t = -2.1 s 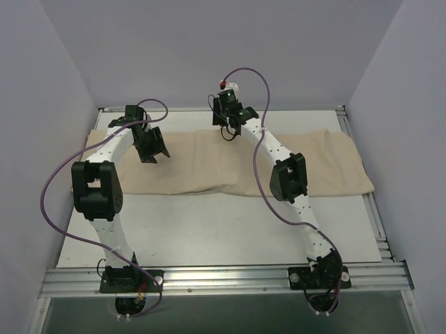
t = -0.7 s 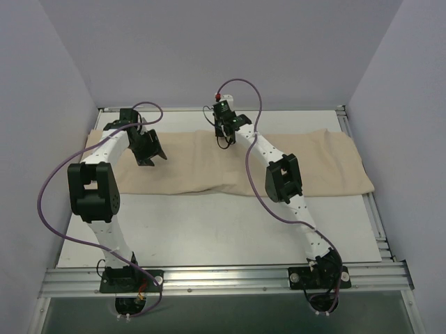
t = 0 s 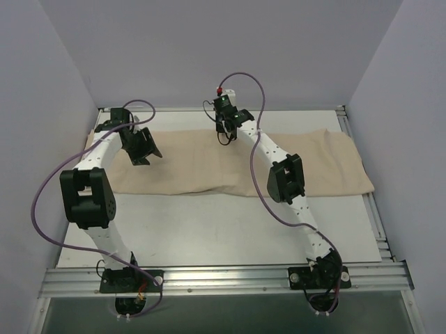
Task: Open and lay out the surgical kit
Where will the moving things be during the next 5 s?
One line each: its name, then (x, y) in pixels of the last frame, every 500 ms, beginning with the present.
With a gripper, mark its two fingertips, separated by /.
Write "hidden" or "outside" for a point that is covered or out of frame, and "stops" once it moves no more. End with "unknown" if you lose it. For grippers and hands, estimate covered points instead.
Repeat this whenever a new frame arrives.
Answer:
beige cloth wrap: (224, 163) (224, 166) (224, 168) (224, 169) (224, 169) (224, 169) (224, 170) (224, 170) (224, 170) (224, 176) (226, 189)
robot's left gripper: (150, 164)/(162, 156) (141, 167)/(153, 157) (128, 171)/(144, 159) (120, 172)/(139, 158) (131, 159)/(150, 147) (139, 158)/(157, 146) (155, 157)/(173, 146) (162, 160)/(180, 150) (163, 164)/(163, 164) (135, 176)/(135, 176) (118, 220)/(130, 204)
robot's right gripper: (221, 128)/(221, 128) (218, 146)/(218, 146) (230, 187)/(253, 182) (276, 117)/(297, 125) (280, 136)/(299, 142) (300, 149)/(300, 149) (300, 155)/(300, 155) (303, 156)/(303, 156) (316, 157)/(316, 157) (336, 174)/(336, 174) (359, 203)/(366, 213)

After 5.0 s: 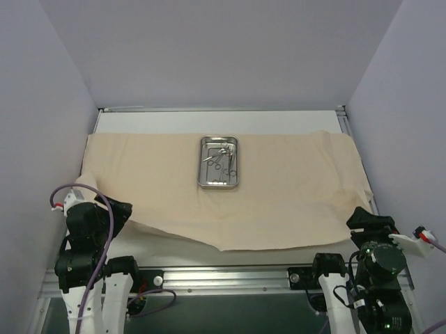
beige cloth wrap: (226, 189) (225, 198) (224, 205) (224, 205) (224, 204) (224, 192) (224, 182) stops
steel instrument tray: (219, 161) (219, 162) (219, 163) (219, 163) (219, 162) (220, 153) (219, 144) stops
steel tweezers: (215, 155) (215, 156) (215, 157) (215, 156) (215, 156) (216, 147) (216, 138) stops
steel scissors: (218, 159) (218, 159) (218, 160) (218, 160) (218, 159) (219, 150) (219, 141) stops
steel ring-handled forceps: (230, 163) (230, 164) (230, 164) (230, 164) (230, 164) (230, 154) (230, 145) stops
robot's left gripper: (118, 220)/(130, 204) (124, 197)/(139, 178) (148, 180)/(156, 172) (149, 182)/(168, 176) (149, 188)/(167, 185) (153, 176)/(170, 173) (152, 168)/(168, 162) (127, 163)/(148, 154) (120, 198)/(137, 180) (125, 199)/(136, 183) (122, 203)/(133, 187)
robot's right gripper: (359, 203)/(366, 213) (316, 167)/(335, 182) (310, 170)/(316, 174) (278, 166)/(296, 170) (274, 177)/(292, 180) (272, 163)/(290, 166) (272, 158)/(290, 161) (270, 150)/(289, 155) (272, 143)/(292, 149) (273, 150)/(293, 155) (272, 151)/(291, 157)

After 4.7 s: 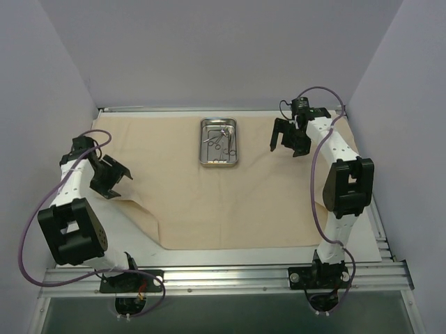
robot's left gripper: (120, 196)/(131, 179) (125, 205)/(134, 190) (129, 201)/(132, 198) (98, 200)/(98, 200) (80, 227)/(93, 210) (114, 200)/(125, 186) (148, 192)/(158, 182) (151, 188)/(161, 178) (153, 187)/(163, 177) (156, 187)/(165, 177) (151, 189)/(161, 177)
robot's right gripper: (273, 150)/(292, 155) (272, 151)/(291, 156) (271, 150)/(291, 156) (261, 153)/(281, 158) (258, 163)/(278, 168) (286, 155)/(305, 162) (313, 184)/(330, 190) (319, 194)/(333, 198) (332, 200)/(332, 200) (370, 201)/(386, 214) (340, 179)/(356, 188)

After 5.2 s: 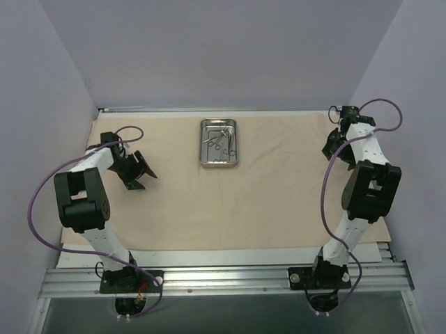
robot's left gripper: (145, 188)/(157, 177) (127, 167)/(144, 156) (127, 174)/(144, 164) (119, 170)/(139, 158) (123, 192)/(142, 180) (127, 189)/(145, 178) (114, 187)/(132, 172) (113, 216)/(130, 199) (110, 227)/(125, 209) (101, 215)/(118, 196) (109, 204)/(125, 187)
robot's right gripper: (330, 160)/(346, 169) (313, 132)/(331, 140) (322, 135)/(340, 144) (314, 137)/(332, 145) (285, 152)/(304, 159) (284, 150)/(303, 157) (280, 155)/(299, 160) (267, 177)/(288, 180) (272, 191)/(294, 195) (274, 169)/(296, 173) (273, 184)/(295, 188)

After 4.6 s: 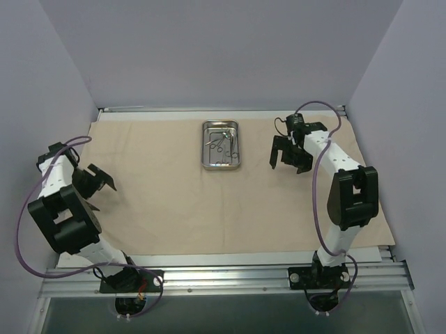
steel instrument tray: (221, 145) (221, 145) (221, 145) (221, 145) (221, 145) (238, 147) (265, 167) (280, 184) (282, 194) (283, 200) (283, 200)
steel tweezers: (217, 140) (217, 140) (217, 140) (217, 140) (216, 140) (232, 141) (259, 161) (275, 179) (278, 188) (280, 192) (280, 192)
steel scissors: (220, 143) (220, 143) (220, 143) (220, 143) (220, 142) (235, 144) (261, 166) (276, 186) (278, 198) (278, 205) (278, 205)
steel ring-handled forceps: (231, 146) (231, 146) (231, 146) (231, 147) (231, 146) (249, 148) (276, 171) (291, 193) (294, 204) (296, 209) (296, 209)
robot's left gripper: (100, 211)/(116, 192) (110, 201)/(126, 185) (165, 149)/(180, 140) (191, 149)/(205, 141) (203, 147)/(207, 145) (216, 150)/(217, 150) (256, 177)/(256, 177) (261, 190)/(261, 190) (261, 198)/(264, 199) (252, 221)/(262, 225) (223, 174)/(233, 174)
robot's right gripper: (274, 168)/(296, 173) (273, 182)/(294, 186) (251, 144)/(271, 148) (237, 148)/(250, 150) (236, 149)/(236, 149) (251, 150)/(252, 150) (295, 183)/(295, 183) (299, 194)/(300, 194) (301, 199)/(302, 199) (294, 179)/(309, 180) (277, 184)/(287, 187)

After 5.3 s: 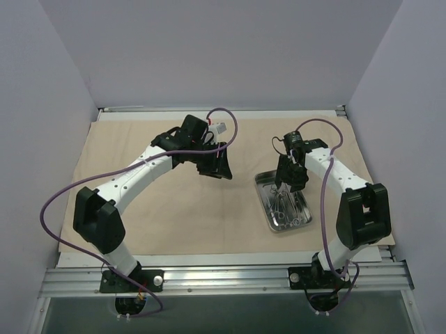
steel tweezers: (280, 192) (280, 192) (280, 192) (275, 193) (269, 194) (274, 209) (273, 202) (271, 187) (277, 195) (271, 179) (249, 154)
robot's left gripper: (221, 177)/(232, 177) (210, 175)/(219, 174) (208, 174)/(218, 172) (207, 172)/(216, 169) (209, 170)/(218, 167) (213, 171)/(221, 166) (217, 168)/(224, 162) (216, 166)/(223, 160) (217, 167)/(224, 161) (219, 166)/(225, 158) (231, 149)/(234, 142)
robot's right gripper: (279, 188)/(289, 191) (285, 201)/(294, 202) (288, 208)/(294, 209) (289, 210)/(290, 210) (276, 199)/(276, 200) (279, 217)/(279, 217) (279, 205)/(280, 206) (280, 187)/(280, 187) (278, 197)/(279, 197) (282, 184)/(283, 184) (249, 163)/(250, 163)

